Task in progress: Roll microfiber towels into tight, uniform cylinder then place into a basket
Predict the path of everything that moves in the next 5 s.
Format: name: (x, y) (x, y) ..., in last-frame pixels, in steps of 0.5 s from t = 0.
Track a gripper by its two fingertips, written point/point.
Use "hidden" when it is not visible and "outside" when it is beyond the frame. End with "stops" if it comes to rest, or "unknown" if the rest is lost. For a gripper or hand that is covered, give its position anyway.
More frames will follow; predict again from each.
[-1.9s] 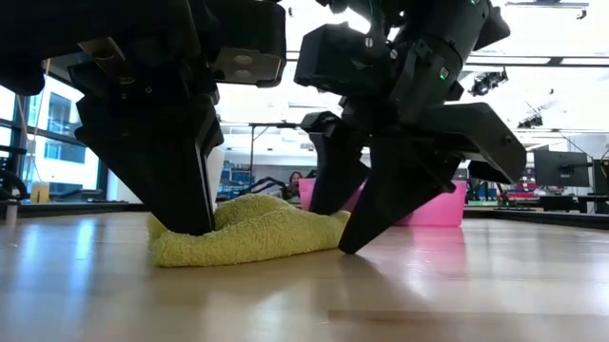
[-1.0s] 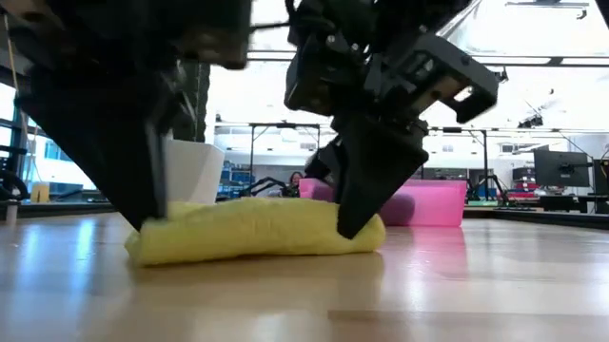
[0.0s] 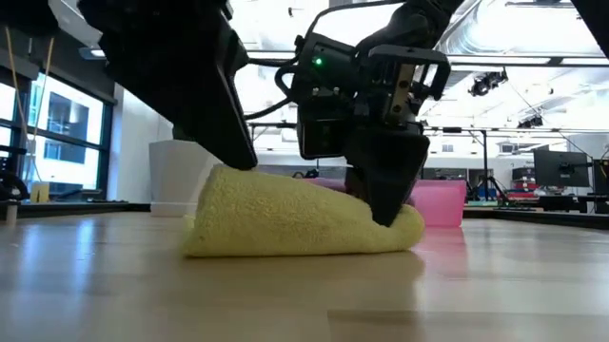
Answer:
yellow microfiber towel: (300, 218) (300, 232) (300, 232) (299, 232) (295, 235) (296, 229) (312, 215) (314, 223) (317, 227) (320, 226) (324, 226)
robot's left gripper: (267, 142)/(266, 143) (224, 209)/(223, 211) (219, 233)/(218, 235) (215, 239)/(213, 241) (217, 240)/(215, 242) (179, 218)/(175, 219) (205, 116)/(201, 117) (270, 147)/(269, 148) (245, 234)/(243, 238) (240, 248)/(237, 251) (232, 253)/(229, 256)
robot's right gripper: (381, 232)/(381, 232) (381, 230)/(380, 233) (392, 166)/(371, 184) (396, 179)/(368, 175) (385, 251)/(360, 239) (389, 248)/(387, 248) (393, 217)/(393, 217) (396, 255)/(396, 255) (402, 250)/(397, 259) (406, 178)/(387, 192) (437, 153)/(403, 148)

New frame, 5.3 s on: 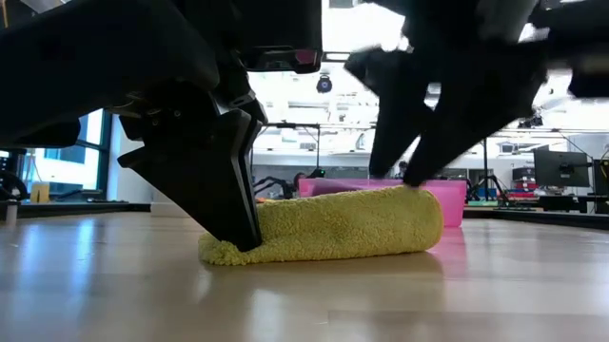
yellow microfiber towel: (324, 226) (309, 232) (289, 234) (279, 225) (294, 198) (325, 160) (345, 133) (354, 152) (350, 179) (353, 186) (353, 186)
robot's left gripper: (232, 253)/(229, 257) (228, 255)/(226, 259) (228, 254)/(225, 258) (213, 187)/(208, 187) (118, 137)/(109, 134) outside (89, 32)/(79, 27) (114, 54)/(106, 50) (109, 58)/(101, 55) stops
robot's right gripper: (408, 175)/(379, 166) (367, 234)/(345, 221) (365, 255)/(327, 234) (346, 274)/(328, 261) (344, 267)/(343, 267) (370, 199)/(370, 199) (360, 108)/(360, 108) (370, 156)/(370, 156) (361, 176)/(361, 176) (364, 186)/(364, 186) (362, 185)/(363, 185)

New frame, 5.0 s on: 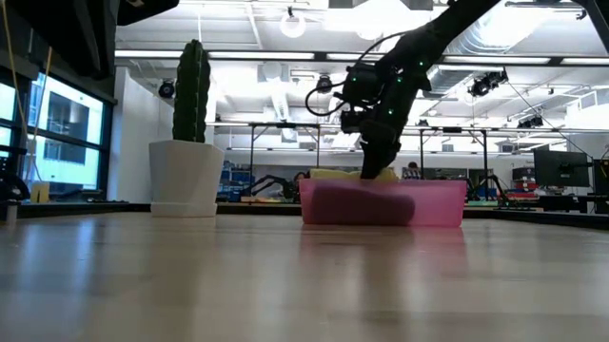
robot's left gripper: (109, 57)/(101, 54) (108, 58)/(100, 55) (106, 57)/(98, 54) (86, 48)/(76, 45) (69, 44)/(59, 40) (80, 24)/(71, 20) outside outside outside outside (134, 10)/(129, 5)
robot's right gripper: (362, 185)/(363, 185) (364, 185)/(366, 185) (371, 162)/(372, 165) (346, 168)/(349, 173) (346, 175)/(348, 180) (360, 107)/(361, 116) (405, 35)/(399, 51) (465, 76)/(453, 99) (484, 70)/(467, 94) (479, 94)/(466, 114) (480, 95)/(467, 114)

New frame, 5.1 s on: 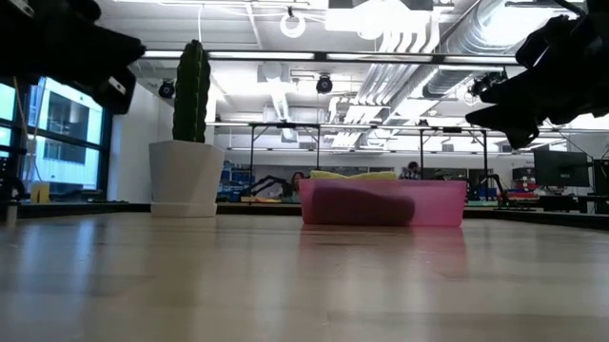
robot's left gripper: (143, 26)/(139, 21) (184, 65)/(183, 62) (186, 101)/(187, 99) (184, 116)/(185, 115) (179, 85)/(179, 83) (173, 71)/(174, 68) stops
robot's right gripper: (480, 96)/(467, 115) (484, 113)/(470, 130) (484, 115)/(471, 132) (489, 108)/(474, 126) (470, 91)/(464, 109) (461, 89)/(463, 105) (460, 96)/(465, 111) stops

